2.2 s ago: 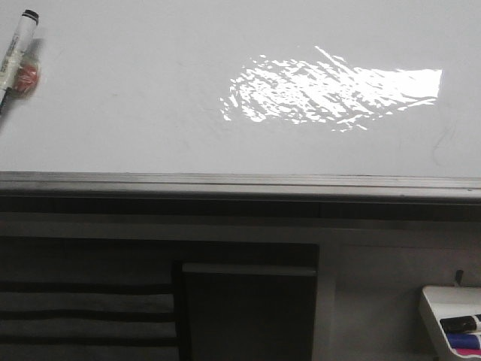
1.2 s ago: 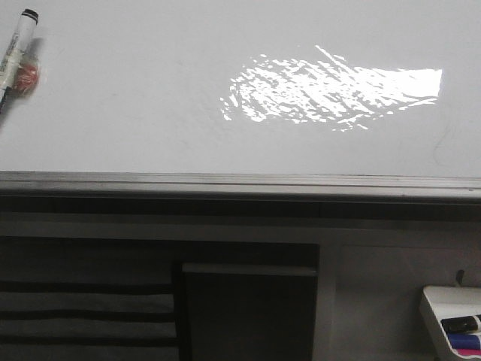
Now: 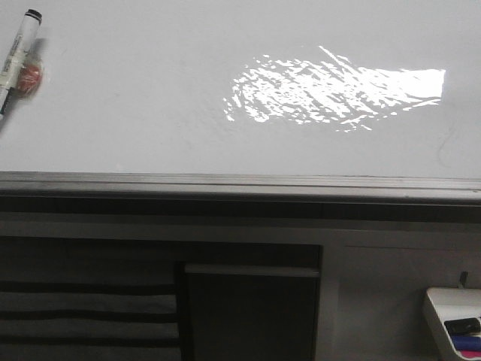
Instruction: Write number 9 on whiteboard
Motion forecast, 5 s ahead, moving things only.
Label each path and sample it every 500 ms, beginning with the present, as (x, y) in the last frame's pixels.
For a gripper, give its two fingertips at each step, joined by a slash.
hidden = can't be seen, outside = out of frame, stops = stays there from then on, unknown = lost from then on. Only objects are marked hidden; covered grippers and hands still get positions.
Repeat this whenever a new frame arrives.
white marker with taped red magnet: (19, 61) (19, 61) (19, 61) (19, 61) (19, 61) (19, 61) (19, 54) (45, 53) (124, 57) (161, 59) (162, 56)
left gripper: outside outside outside outside outside (11, 111)/(5, 76) (3, 103)/(6, 75) outside (72, 104)/(74, 69) (103, 110)/(109, 71) (105, 106)/(111, 68)

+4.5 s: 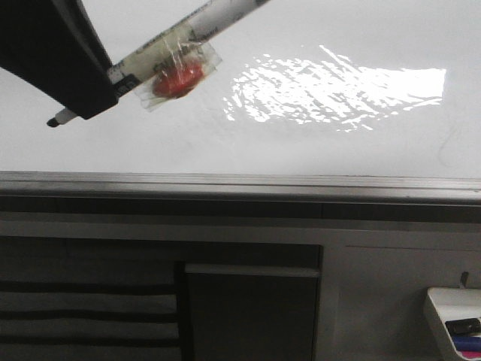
white marker with taped red magnet: (162, 59) (162, 56) (162, 54) (213, 30) (352, 30) (394, 57) (376, 65) (371, 113) (369, 93) (368, 19) (387, 22)
left gripper: (103, 110)/(109, 71) (105, 106)/(111, 68) (107, 103)/(114, 65) (66, 57)/(72, 32) outside outside outside outside outside (262, 66)/(272, 47) (351, 100)/(349, 48)
right gripper: outside outside (191, 45)/(218, 44) (195, 48)/(222, 47) (444, 33)/(472, 45) (413, 48)/(438, 56) (394, 53)/(420, 60) (392, 97)/(419, 103) outside outside outside

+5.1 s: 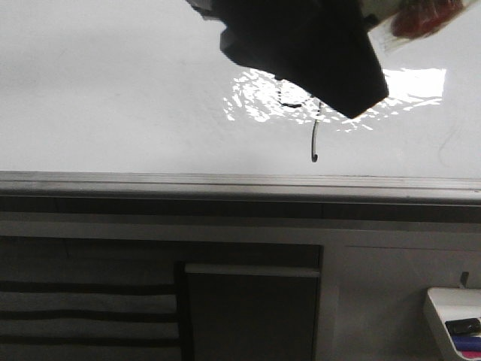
white marker with taped red magnet: (391, 23) (387, 29) (284, 21) (184, 40) (84, 58) (24, 69) stops
left gripper: (370, 107)/(365, 49) (369, 79)/(371, 34) (289, 49)/(292, 11) (188, 71)/(194, 24) (87, 92)/(95, 36) (26, 105)/(36, 44) outside outside outside outside outside

